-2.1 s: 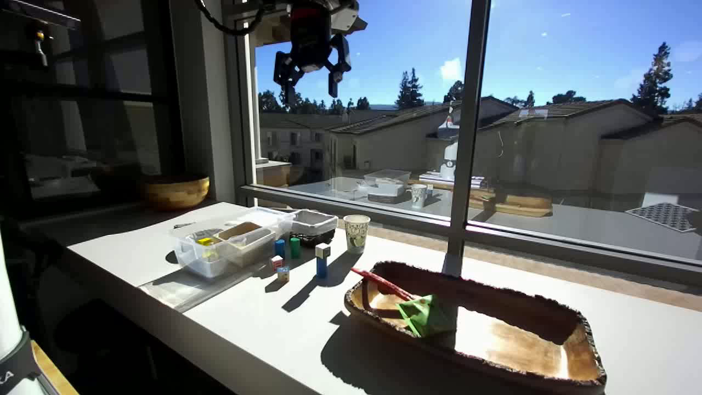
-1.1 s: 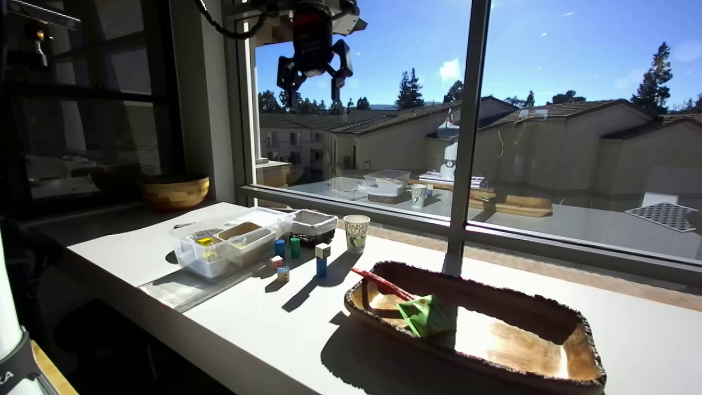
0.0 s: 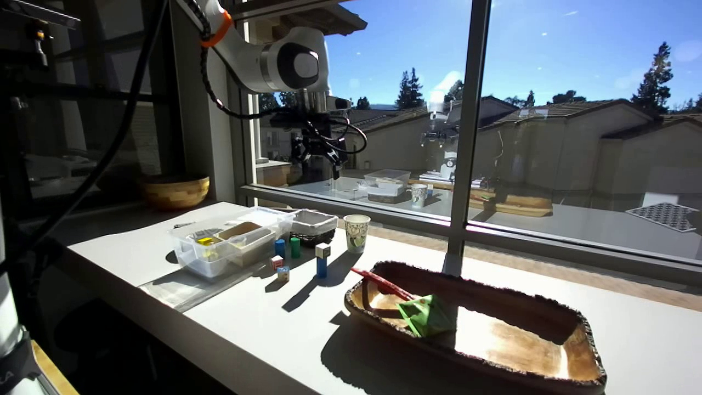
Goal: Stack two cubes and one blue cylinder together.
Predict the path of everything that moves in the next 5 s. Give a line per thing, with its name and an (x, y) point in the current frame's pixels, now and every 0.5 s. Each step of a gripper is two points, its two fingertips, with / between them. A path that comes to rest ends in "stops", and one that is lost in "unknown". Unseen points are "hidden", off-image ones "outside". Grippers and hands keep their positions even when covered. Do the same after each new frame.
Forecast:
gripper: (336, 178)/(308, 176) (336, 179)/(309, 176) (328, 206)/(304, 199) (321, 228)/(299, 218) (318, 243)/(298, 232) (325, 239)/(303, 231) (330, 237)/(308, 230) (334, 239)/(312, 233) (334, 244)/(313, 238) (331, 250)/(321, 247) (334, 247)/(326, 244)

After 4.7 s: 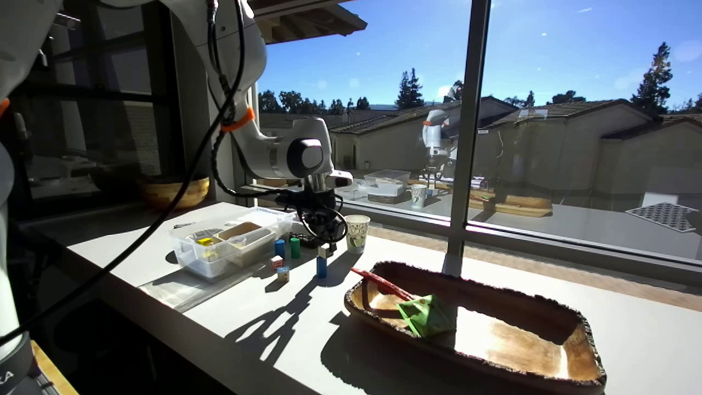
plain wooden cube: (324, 250) (323, 243) (319, 248) (315, 254) (310, 260) stops
gripper: (332, 250)/(325, 247) (331, 242)/(323, 240) (323, 245)/(315, 243) (318, 256)/(310, 253) (321, 260)/(309, 257) (331, 247)/(309, 241) (340, 237)/(319, 232) (348, 248)/(325, 242) (342, 259)/(317, 252) (333, 263)/(309, 256) (322, 265)/(311, 261)

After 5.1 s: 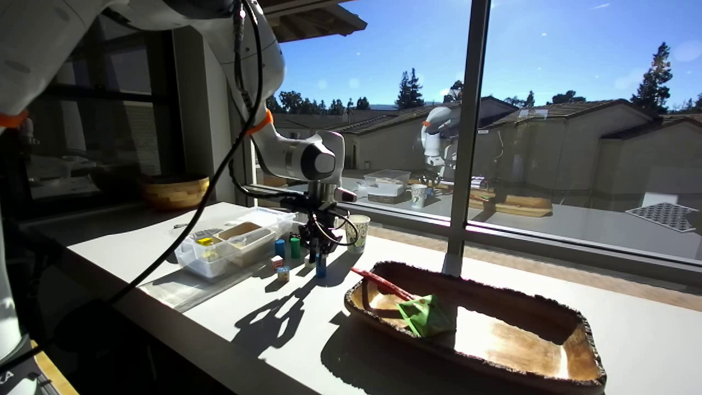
gripper: (321, 265)/(312, 262) (319, 258)/(318, 258) (327, 255)/(314, 250) (332, 255)/(308, 248) (326, 263)/(309, 257) (319, 260)/(317, 260) (323, 256)/(317, 254) (332, 254)/(312, 248) (331, 257)/(311, 251) (325, 260)/(316, 257) (324, 246)/(315, 244)

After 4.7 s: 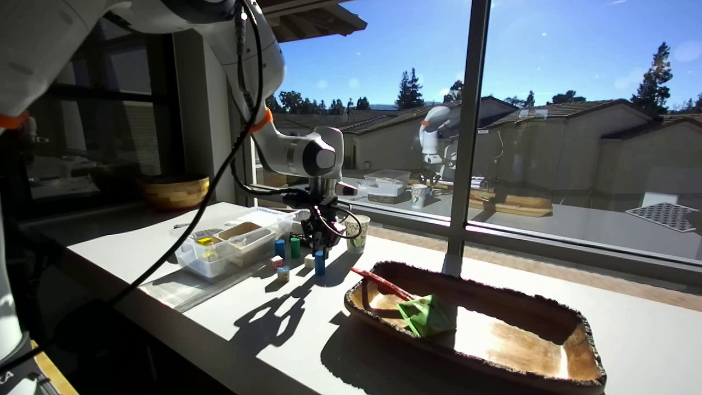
blue cylinder: (319, 263) (315, 253) (311, 244) stops
wooden cube with blue face: (283, 274) (283, 274) (283, 274) (283, 274) (283, 274) (283, 274) (283, 274) (283, 274) (283, 274) (284, 270) (289, 258)
gripper: (325, 258)/(316, 256) (323, 241)/(314, 239) (317, 239)/(308, 237) (315, 241)/(306, 239) (318, 241)/(306, 239) (329, 239)/(304, 235) (322, 250)/(296, 244) (296, 268)/(272, 258) (288, 275)/(268, 261) (293, 278)/(278, 266) (287, 279)/(281, 273)

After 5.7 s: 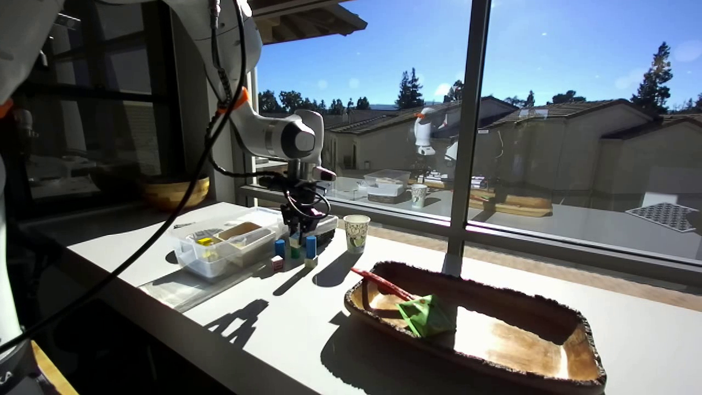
wooden cube with blue face: (295, 240) (300, 231) (303, 229) (306, 229) (309, 230) stops
gripper: (302, 244)/(294, 241) (308, 231)/(299, 229) (312, 230)/(303, 228) (315, 231)/(306, 230) (317, 234)/(308, 232) (318, 233)/(309, 232) (317, 233)/(308, 232) (317, 235)/(308, 234) (323, 234)/(304, 231) (329, 223)/(303, 220) (335, 200)/(309, 198)

